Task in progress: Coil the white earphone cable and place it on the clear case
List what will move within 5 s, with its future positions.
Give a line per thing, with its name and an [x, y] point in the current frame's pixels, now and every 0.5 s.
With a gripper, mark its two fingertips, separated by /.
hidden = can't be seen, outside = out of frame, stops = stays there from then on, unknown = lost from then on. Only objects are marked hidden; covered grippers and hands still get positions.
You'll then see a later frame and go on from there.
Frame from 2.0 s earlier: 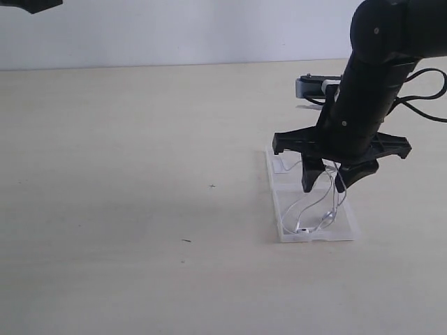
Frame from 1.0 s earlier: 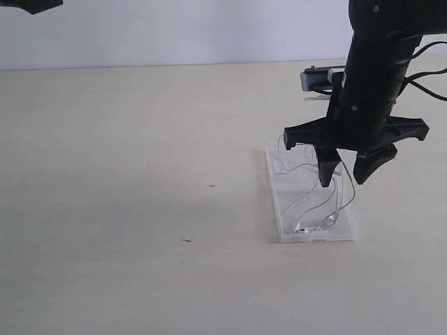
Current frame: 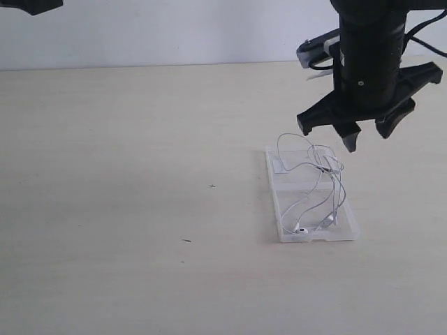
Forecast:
right gripper: [351, 152]/[386, 138] [338, 63]/[365, 59] [374, 52]/[405, 50] [376, 89]/[377, 31] [386, 94]/[388, 42] stops

